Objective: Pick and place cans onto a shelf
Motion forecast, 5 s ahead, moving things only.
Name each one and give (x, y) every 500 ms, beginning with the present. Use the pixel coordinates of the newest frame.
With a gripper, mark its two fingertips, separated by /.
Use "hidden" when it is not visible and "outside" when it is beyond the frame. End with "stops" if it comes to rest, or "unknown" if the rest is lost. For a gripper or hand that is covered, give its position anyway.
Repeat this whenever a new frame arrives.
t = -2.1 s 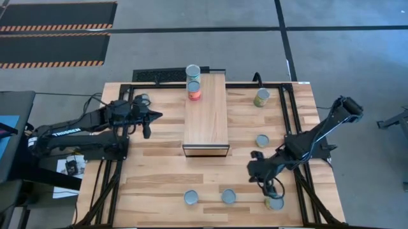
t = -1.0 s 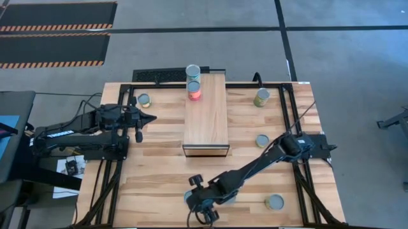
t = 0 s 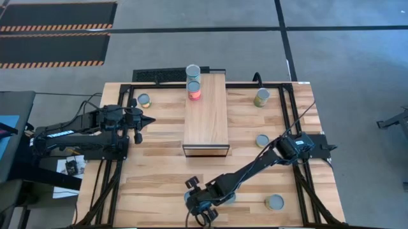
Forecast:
red and white can: (191, 197) (190, 198) (187, 185) (183, 164) hidden hidden hidden hidden hidden hidden (193, 106)
robot's right gripper: (193, 207)/(190, 201) (194, 207)/(191, 202) (191, 206)/(191, 205) (186, 181)/(186, 180) (191, 118)/(191, 117) (191, 115)/(191, 114) (190, 111)/(191, 110) (190, 114)/(191, 111) (190, 116)/(191, 110) (190, 116)/(192, 106) (200, 125)/(200, 125)

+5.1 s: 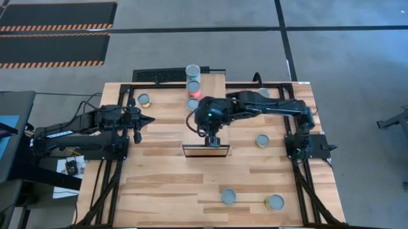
short green can: (262, 141) (262, 141) hidden hidden hidden hidden hidden hidden hidden hidden (194, 128)
robot's right gripper: (200, 129)/(200, 128) (220, 132)/(220, 131) (256, 140)/(258, 138) (259, 146)/(264, 141) (258, 147)/(261, 142) (252, 146)/(253, 145) (238, 134)/(238, 133) (203, 134)/(203, 133) (194, 133)/(194, 132) (189, 134)/(189, 129) (195, 118)/(195, 117)

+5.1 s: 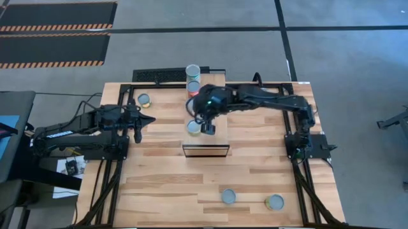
short green and yellow can: (144, 101) (144, 101) hidden hidden hidden hidden (152, 111) (167, 132) (182, 153) (196, 174) hidden
robot's left gripper: (156, 119)/(156, 119) (161, 120)/(161, 120) (160, 113)/(160, 113) (148, 106)/(150, 108) (145, 102)/(149, 106) (146, 103)/(147, 105) (151, 113)/(151, 113) (154, 137)/(154, 137) (174, 178)/(174, 178) (195, 177)/(195, 177) (202, 172)/(202, 172)
robot's right gripper: (196, 114)/(196, 114) (210, 119)/(210, 119) (248, 123)/(248, 123) (250, 119)/(250, 119) (244, 120)/(244, 120) (244, 120)/(244, 120) (244, 120)/(244, 120) (244, 121)/(244, 121) (245, 127)/(245, 127) (246, 130)/(246, 130) (246, 134)/(246, 133)

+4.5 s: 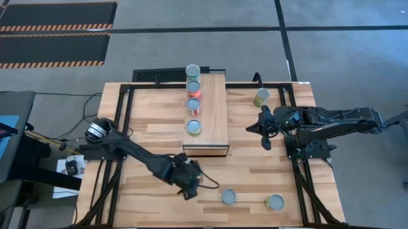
short green and yellow can: (196, 174) hidden hidden hidden (200, 178) (200, 178) (200, 178) (200, 178) (200, 178) (201, 179) (204, 168)
robot's left gripper: (195, 177)/(195, 177) (202, 172)/(202, 172) (203, 178)/(203, 179) (201, 180)/(201, 182) (197, 181)/(197, 182) (184, 168)/(184, 168) (167, 149)/(167, 149) (160, 145)/(160, 145) stops
robot's right gripper: (246, 130)/(246, 130) (246, 134)/(246, 133) (247, 135)/(247, 135) (247, 135)/(247, 135) (250, 133)/(250, 133) (251, 146)/(251, 146) (232, 181)/(232, 181) (202, 188)/(202, 185) (201, 189)/(201, 182) (203, 184)/(203, 182) (205, 186)/(205, 186)

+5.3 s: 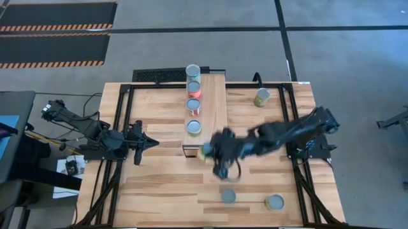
short green and yellow can: (205, 151) hidden hidden hidden hidden (214, 107) stops
robot's left gripper: (159, 143)/(159, 143) (159, 138)/(159, 138) (159, 136)/(159, 136) (159, 135)/(159, 135) (159, 136)/(159, 136) (159, 138)/(159, 138) (159, 139)/(159, 139) (159, 133)/(159, 133) (158, 129)/(158, 129) stops
robot's right gripper: (206, 155)/(206, 155) (210, 112)/(210, 112) (208, 111)/(208, 111) (207, 109)/(209, 108) (206, 109)/(208, 107) (208, 114)/(208, 114) (212, 123)/(212, 123) (247, 112)/(248, 112) (260, 100)/(263, 98) (258, 101)/(262, 97) (258, 99)/(258, 99)

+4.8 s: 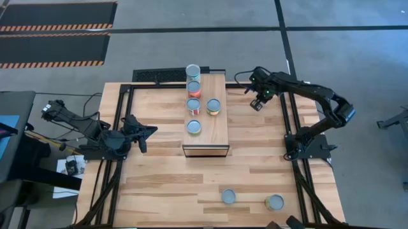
tall green can: hidden (251, 86) (232, 80) (216, 77) stops
robot's left gripper: (158, 128)/(158, 128) (157, 128)/(157, 128) (157, 129)/(157, 129) (158, 130)/(158, 130) (158, 130)/(158, 130) (158, 130)/(158, 130) (158, 130)/(158, 130) (159, 137)/(159, 137) (163, 142)/(163, 142) (165, 145)/(165, 145) (165, 145)/(165, 145)
robot's right gripper: (259, 100)/(260, 99) (257, 92)/(257, 92) (233, 79)/(233, 79) (217, 78)/(217, 78) (216, 78)/(216, 77) (215, 78)/(216, 76) (212, 77)/(212, 75) (217, 91)/(217, 90) (208, 130)/(208, 130) (222, 184)/(222, 184) (229, 207)/(229, 207)

